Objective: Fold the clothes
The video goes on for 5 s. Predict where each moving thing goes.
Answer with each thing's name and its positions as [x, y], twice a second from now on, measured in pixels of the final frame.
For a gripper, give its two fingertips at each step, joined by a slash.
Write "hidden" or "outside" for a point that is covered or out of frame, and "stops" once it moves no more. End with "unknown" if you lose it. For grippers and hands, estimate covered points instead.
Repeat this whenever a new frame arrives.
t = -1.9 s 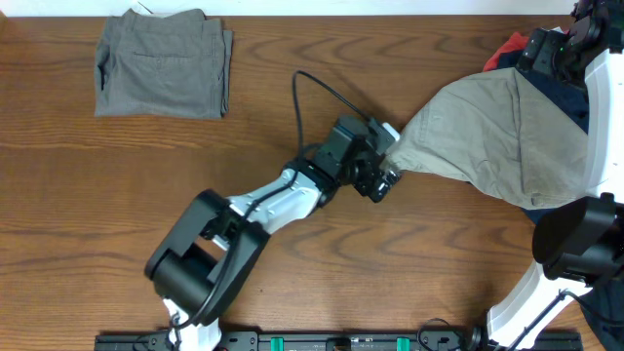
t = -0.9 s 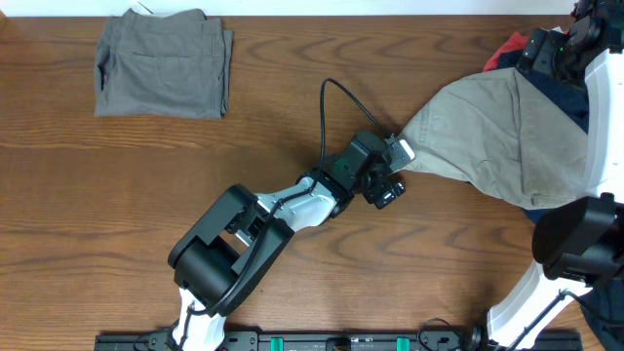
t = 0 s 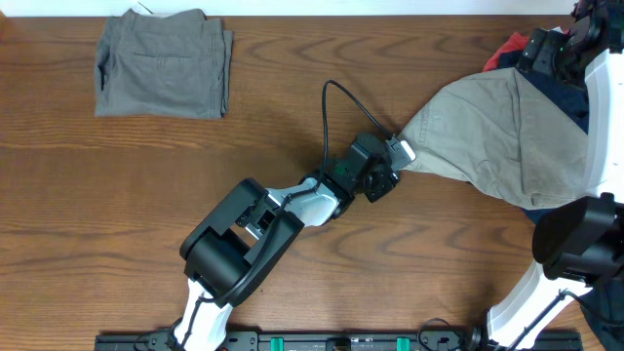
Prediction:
khaki shorts: [507, 136] [505, 135] [421, 144] [347, 147] [308, 152] [278, 156] stops
robot's left gripper: [390, 157]/[401, 172] [385, 156]/[386, 157] [298, 105]/[299, 106] [242, 124]/[243, 125] [190, 137]/[191, 138] [163, 139]/[211, 147] [212, 147]/[258, 154] [245, 155]/[288, 163] stops
robot's right gripper: [531, 62]/[584, 81] [531, 62]/[584, 81] [531, 62]/[584, 81] [531, 62]/[584, 81] [531, 62]/[584, 81] [531, 62]/[584, 81] [531, 62]/[584, 81] [519, 57]/[569, 78] [495, 57]/[495, 57] [473, 79]/[473, 79] [476, 118]/[476, 118]

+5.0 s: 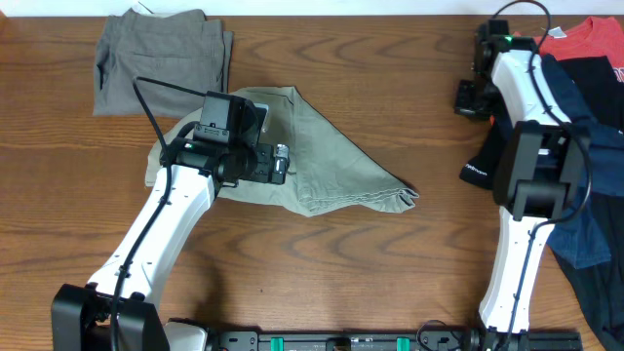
navy blue garment: [563, 149] [574, 153] [597, 162] [597, 163] [597, 164] [597, 164] [597, 164] [596, 163] [595, 157] stops
red shirt: [556, 63] [561, 65] [579, 87] stops
black garment with white logo: [522, 164] [531, 163] [561, 171] [561, 172] [561, 173] [563, 173] [567, 175] [569, 176] [569, 178] stops
robot's right gripper: [476, 118]/[476, 118] [515, 122]/[515, 122] [575, 134]/[575, 134] [572, 92]/[572, 92] [511, 131]/[511, 131] [503, 169]/[503, 169] [523, 189]/[523, 189] [563, 200]/[563, 200] [610, 160]/[610, 160] [612, 81]/outside [554, 70]/[588, 109]

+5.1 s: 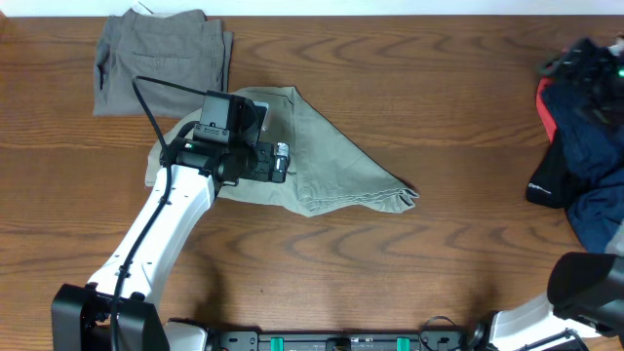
robot's left gripper: [248, 154]/[290, 161] [248, 154]/[290, 161] [248, 154]/[290, 161] [248, 154]/[290, 161] [248, 154]/[290, 161] [229, 151]/[273, 158] [162, 170]/[207, 159] [164, 183]/[208, 171] stops
robot's right gripper: [532, 69]/[569, 104] [439, 82]/[481, 99] [407, 97]/[457, 103] [376, 156]/[416, 155] [344, 160]/[380, 143] [337, 158]/[372, 140] [300, 180]/[332, 151] [294, 200]/[320, 172] [303, 211]/[327, 182] [311, 207]/[330, 182] [313, 197]/[324, 184]

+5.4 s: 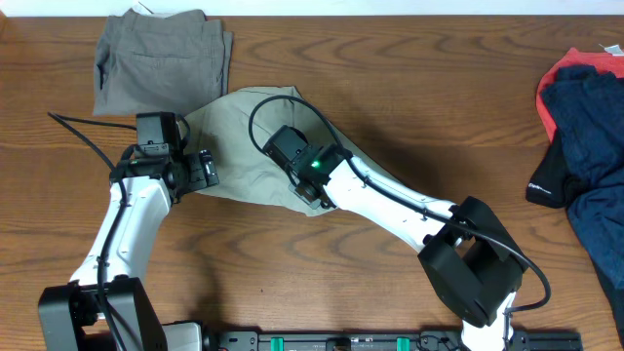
khaki shorts: [278, 156] [308, 152] [351, 146] [377, 143] [377, 143] [377, 143] [377, 144] [409, 162] stops
robot's left gripper: [164, 181]/[208, 170] [164, 180]/[208, 169] [164, 179]/[208, 168] [164, 179]/[208, 167] [165, 181]/[207, 164] [172, 183]/[212, 163] [174, 184]/[214, 164] [178, 184]/[217, 165] [218, 165]/[247, 153] [290, 143]/[291, 143] [293, 152]/[294, 152]
robot's right gripper: [320, 176]/[320, 175] [382, 131]/[382, 131] [458, 105]/[458, 105] [471, 110]/[508, 104] [406, 115]/[428, 115] [420, 179]/[420, 179] [432, 196]/[432, 196] [474, 212]/[474, 212] [473, 169]/[499, 180] [458, 171]/[458, 171] [426, 176]/[426, 176]

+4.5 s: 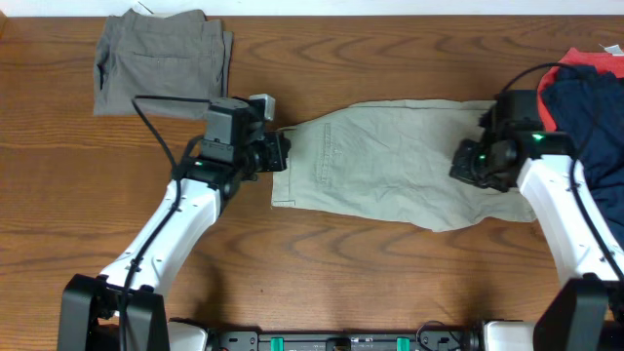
khaki shorts: [409, 162] [409, 162] [409, 162] [409, 162] [409, 162] [409, 162] [409, 162] [386, 160] [371, 163] [356, 165] [351, 167]
robot's left gripper: [290, 143]/[291, 143] [293, 152]/[294, 152] [291, 160]/[292, 160] [279, 159]/[280, 159] [253, 143]/[254, 143] [316, 155]/[317, 155] [317, 167]/[318, 167] [292, 164]/[293, 164] [255, 184]/[256, 184] [259, 156]/[260, 155] [283, 169]/[284, 169]
robot's right gripper: [458, 171]/[458, 171] [426, 176]/[426, 176] [421, 187]/[421, 187] stops

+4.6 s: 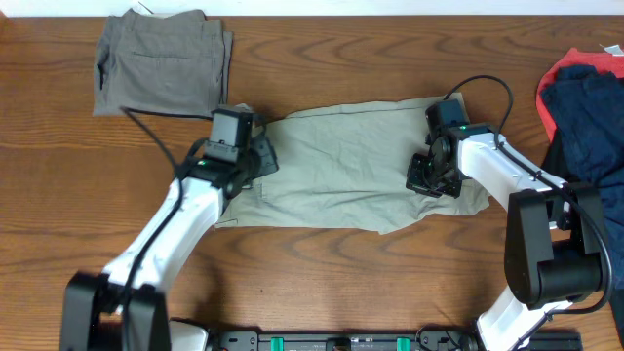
khaki shorts: [353, 166] [351, 167] [348, 168] [351, 171] [355, 173] [352, 173] [350, 173] [349, 173] [347, 174] [342, 176] [340, 177]
robot's left gripper: [268, 154]/[269, 154] [281, 171]/[282, 171] [257, 168]/[258, 168] [242, 154]/[244, 154] [278, 144]/[279, 144] [265, 151]/[266, 150] [235, 146]/[239, 144] [256, 179]/[261, 177] [266, 216]/[268, 215] [231, 225]/[232, 225] [222, 202]/[223, 201]
robot's right gripper: [419, 190]/[419, 190] [419, 190]/[419, 190] [421, 192]/[421, 192] [440, 200]/[440, 200] [435, 198]/[435, 198] [433, 197]/[433, 197] [433, 197]/[433, 197] [432, 193]/[432, 193] [432, 193]/[432, 193] [429, 194]/[429, 194] [441, 202]/[441, 202]

